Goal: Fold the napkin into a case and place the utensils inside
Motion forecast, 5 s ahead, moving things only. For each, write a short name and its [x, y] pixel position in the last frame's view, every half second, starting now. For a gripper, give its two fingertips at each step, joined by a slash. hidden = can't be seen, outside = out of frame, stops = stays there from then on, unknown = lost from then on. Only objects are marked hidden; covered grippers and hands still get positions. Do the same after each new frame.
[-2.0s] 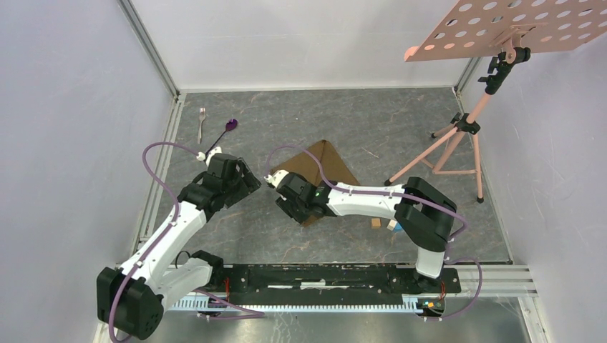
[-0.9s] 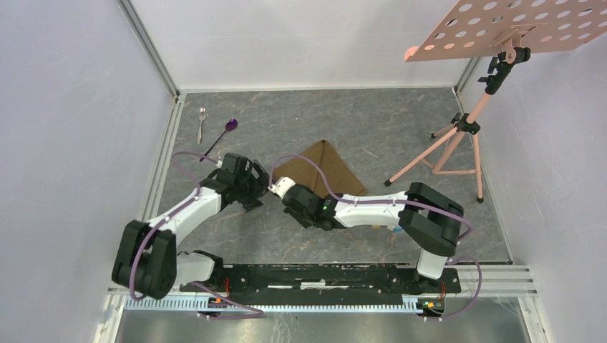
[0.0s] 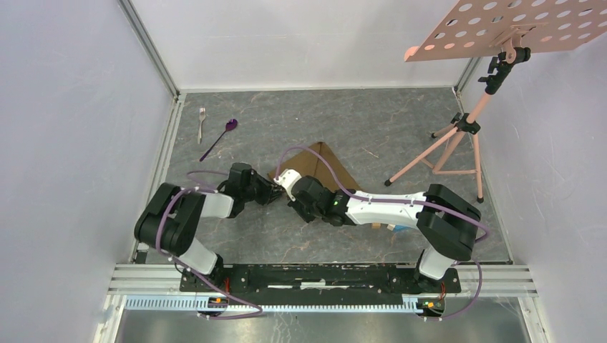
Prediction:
brown cloth napkin: [315, 181] [245, 203] [257, 208] [271, 209] stops
robot's left gripper: [284, 189]/[284, 189] [226, 187]/[226, 187] [257, 192]/[257, 192] [291, 180]/[305, 179] [279, 186]/[301, 185] [302, 216]/[314, 217] [305, 215]/[314, 217] [308, 217]/[308, 217] [311, 219]/[311, 219] [309, 218]/[319, 221] [277, 197]/[295, 196]
robot's right gripper: [300, 209]/[300, 209] [243, 225]/[243, 225] [278, 215]/[278, 215] [314, 219]/[316, 218] [316, 220]/[322, 215] [319, 217]/[319, 217] [318, 217]/[318, 217] [319, 218]/[319, 218] [319, 218]/[319, 218] [319, 219]/[322, 218] [313, 220]/[318, 218]

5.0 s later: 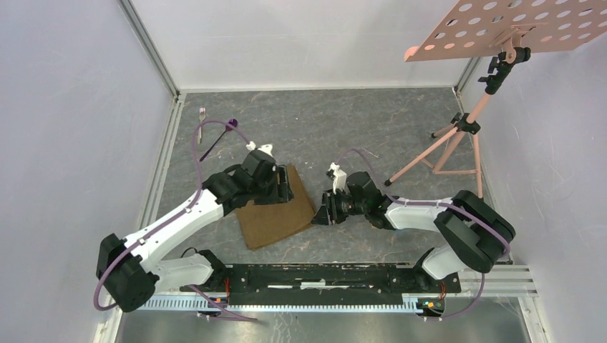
brown cloth napkin: [274, 208] [274, 208] [274, 208] [277, 211] [279, 212] [281, 210] [282, 209] [291, 201] [295, 197] stops
robot's left gripper: [275, 197]/[293, 196] [269, 196]/[287, 194] [268, 197]/[287, 194] [281, 187]/[292, 184] [290, 171]/[296, 169] [289, 165]/[301, 162] [275, 177]/[284, 174] [291, 168]/[300, 164] [274, 160]/[288, 154] [267, 180]/[279, 176] [263, 175]/[275, 170]
robot's right gripper: [312, 221]/[317, 219] [310, 220]/[315, 218] [313, 217]/[313, 217] [320, 221]/[320, 221] [321, 220]/[330, 214] [324, 213]/[335, 206] [322, 208]/[329, 204] [336, 202]/[339, 201] [320, 187]/[333, 180] [323, 197]/[329, 195] [295, 159]/[300, 157]

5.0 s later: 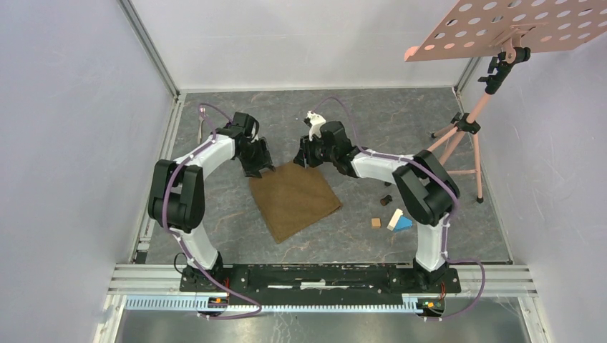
robot's left gripper: [262, 176]/[274, 170] [253, 184]/[268, 177] [259, 174]/[278, 166] [270, 186]/[290, 182] [225, 173]/[247, 161] [200, 181]/[221, 166] [200, 182]/[220, 167] [205, 183]/[226, 168] [226, 205]/[246, 187] [261, 217]/[274, 196] [269, 208]/[274, 194]
robot's right gripper: [296, 160]/[300, 158] [307, 160]/[309, 159] [313, 178]/[317, 175] [338, 196]/[340, 195] [301, 211]/[315, 195] [290, 237]/[301, 219] [293, 241]/[301, 228] [296, 229]/[296, 229] [301, 227]/[301, 227] stops

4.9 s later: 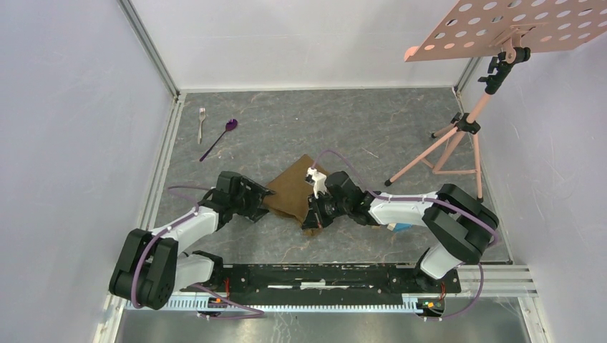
robot's left gripper: [268, 209]/[274, 193] [266, 204]/[267, 202] [268, 195]/[268, 195] [283, 185]/[283, 185] [281, 184]/[281, 184] [279, 183]/[279, 183] [278, 181]/[278, 181] [278, 182]/[280, 181] [275, 180]/[291, 167] [264, 178]/[274, 171] [272, 176]/[275, 175]
robot's right gripper: [303, 226]/[303, 226] [301, 230]/[301, 230] [302, 228]/[302, 228] [313, 221]/[313, 221] [312, 217]/[319, 211] [306, 221]/[316, 210] [301, 221]/[311, 208] [309, 210]/[309, 210] [315, 206]/[315, 206] stops

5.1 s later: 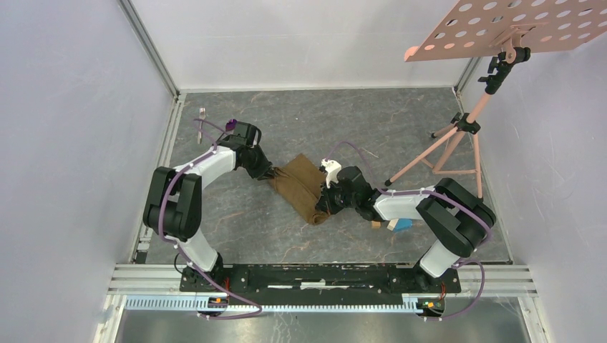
brown cloth napkin: [302, 189] [302, 189] [302, 189] [308, 191] [309, 190] [310, 188] [311, 187] [313, 186] stops
robot's left gripper: [274, 176]/[276, 175] [275, 176]/[278, 174] [277, 178]/[280, 176] [279, 177]/[280, 176] [279, 177]/[280, 176] [280, 177]/[281, 176] [284, 175]/[286, 174] [288, 172]/[290, 170] [289, 170]/[291, 168] [292, 167]/[293, 166] [295, 163]/[296, 162]
robot's right gripper: [317, 206]/[317, 206] [314, 209]/[314, 209] [315, 207]/[319, 205] [278, 195]/[284, 188] [289, 212]/[292, 207] [311, 222]/[314, 217] [313, 215]/[315, 213] [316, 215]/[318, 213] stops

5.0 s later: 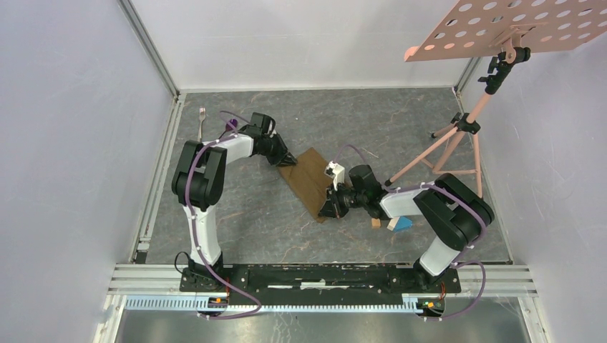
brown cloth napkin: [316, 184] [316, 184] [316, 188] [310, 192] [309, 192] [309, 192] [309, 192] [309, 192] [302, 190] stops
robot's left gripper: [294, 163]/[296, 162] [293, 155]/[310, 148] [295, 195]/[316, 194] [312, 210]/[331, 214] [325, 213]/[342, 218] [321, 214]/[339, 221] [325, 210]/[341, 216] [330, 212]/[338, 214] [323, 209]/[323, 209] stops
robot's right gripper: [319, 214]/[319, 214] [334, 179]/[348, 173] [339, 197]/[341, 196] [353, 188]/[372, 187] [358, 195]/[378, 195] [357, 198]/[376, 197] [357, 199]/[376, 198] [354, 200]/[375, 199] [342, 195]/[359, 195] [325, 192]/[336, 198] [326, 182]/[332, 185]

